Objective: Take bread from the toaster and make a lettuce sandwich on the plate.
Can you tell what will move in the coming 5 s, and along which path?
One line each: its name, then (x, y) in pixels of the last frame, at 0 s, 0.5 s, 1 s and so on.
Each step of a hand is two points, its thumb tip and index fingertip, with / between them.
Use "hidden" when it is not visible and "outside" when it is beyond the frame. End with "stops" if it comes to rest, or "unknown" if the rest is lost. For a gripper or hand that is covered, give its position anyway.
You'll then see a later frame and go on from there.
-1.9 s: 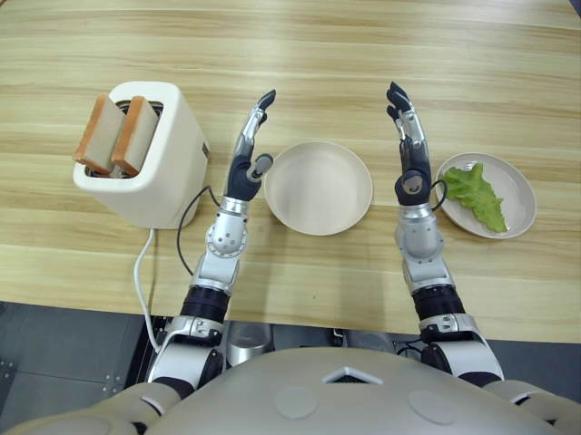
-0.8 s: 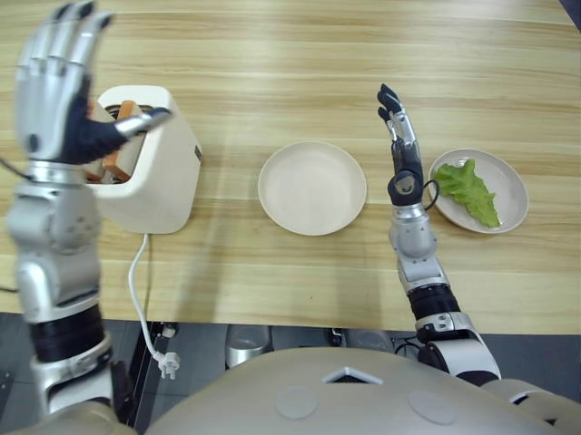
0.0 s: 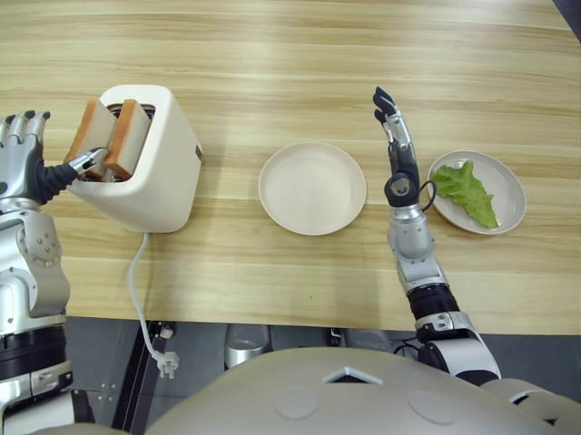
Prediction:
bread slice: (93, 140) (82, 139) (101, 139) (81, 106) (50, 64) (127, 93) (230, 138) (308, 174) (316, 192) stops
bread slice: (128, 140) (112, 137) (128, 141) (130, 140) (128, 139) (128, 139) (129, 139) (130, 139) (134, 137) stops
hand on the left: (105, 151)/(47, 115) (77, 144)/(64, 138) (101, 145)/(88, 139) (67, 96)/(57, 92) (18, 34)/(12, 32) (101, 58)/(96, 55) (217, 104)/(212, 98) (303, 142)/(299, 136) (312, 164)/(308, 158) (320, 148)/(311, 136) (310, 125)/(303, 114)
hand on the right: (399, 186)/(378, 89) (399, 186)/(378, 91) (396, 184)/(375, 88) (397, 180)/(376, 84) (398, 177)/(377, 79) (422, 181)/(420, 99) (451, 188)/(472, 126) (466, 198)/(502, 150) (458, 204)/(492, 162) (460, 203)/(495, 170) (475, 206)/(482, 190)

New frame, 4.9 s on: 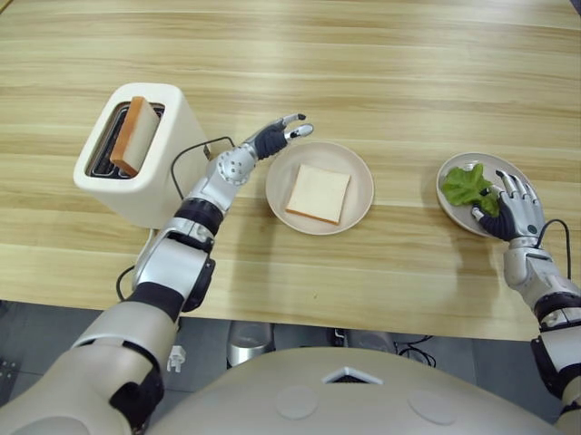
bread slice: (134, 137) (134, 137) (127, 137) (125, 136) (123, 136) (122, 137) (122, 137) (121, 137) (120, 134) (137, 116) (224, 58)
green lettuce leaf: (471, 190) (463, 180) (424, 123) (337, 144) (305, 166) (309, 186) (310, 189) (310, 189) (310, 189) (312, 189) (317, 189)
hand on the left: (312, 128)/(304, 117) (303, 115)/(298, 103) (263, 62)/(264, 16) (155, 84)/(120, 31) (110, 96)/(55, 41) (107, 102)/(46, 49) (112, 115)/(51, 67) (123, 139)/(72, 102) (125, 154)/(99, 131) (134, 115)/(112, 96) (202, 38)/(184, 29)
hand on the right: (475, 209)/(483, 192) (476, 193)/(479, 179) (437, 133)/(439, 115) (349, 147)/(347, 131) (319, 169)/(313, 154) (322, 194)/(315, 173) (316, 194)/(308, 144) (341, 160)/(341, 98) (343, 159)/(344, 94) (343, 160)/(346, 96) (359, 157)/(367, 83)

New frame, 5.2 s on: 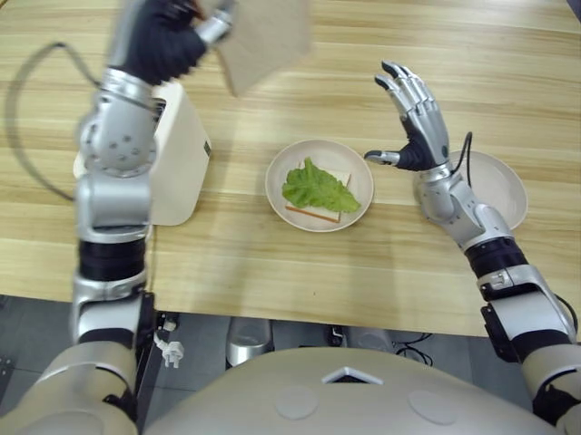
bread slice: (259, 34) (332, 140) (338, 173) (333, 164) (326, 178) (323, 183) (321, 191) (320, 193) (321, 190) (321, 189) (318, 180)
hand on the left: (229, 7)/(212, 2) (317, 118)/(310, 101) (327, 148)/(322, 136) (324, 138)/(318, 125) (317, 153)/(312, 141) (314, 160)/(308, 146) (325, 115)/(313, 98) (319, 90)/(306, 66) (299, 87)/(289, 53) (270, 273)/(278, 270) (272, 227)/(281, 217)
hand on the right: (366, 156)/(376, 78) (392, 176)/(403, 91) (374, 193)/(376, 114) (361, 210)/(356, 136) (359, 213)/(354, 139) (336, 236)/(323, 179) (327, 245)/(311, 197) (332, 231)/(315, 193) (343, 205)/(324, 179) (348, 294)/(341, 291) (343, 247)/(334, 237)

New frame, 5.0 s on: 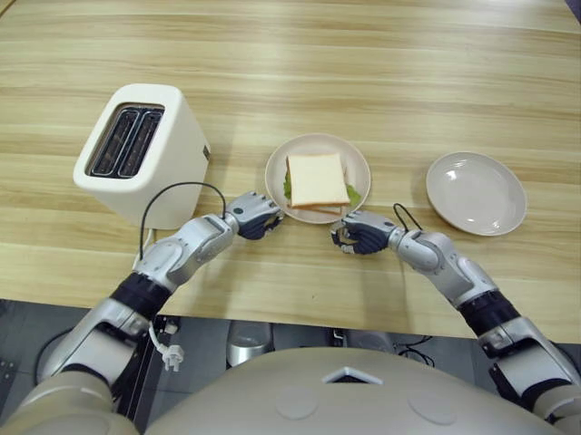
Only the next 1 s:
bread slice: (317, 186) (320, 145) (322, 139)
bread slice: (318, 180) (320, 139) (323, 132)
green lettuce leaf: (320, 185) (321, 144) (324, 138)
round beige plate: (318, 179) (318, 139) (320, 133)
hand on the left: (272, 227)/(281, 217) (275, 182)/(280, 173) (282, 180)/(288, 170)
hand on the right: (343, 247)/(334, 237) (343, 192)/(339, 183) (356, 184)/(352, 175)

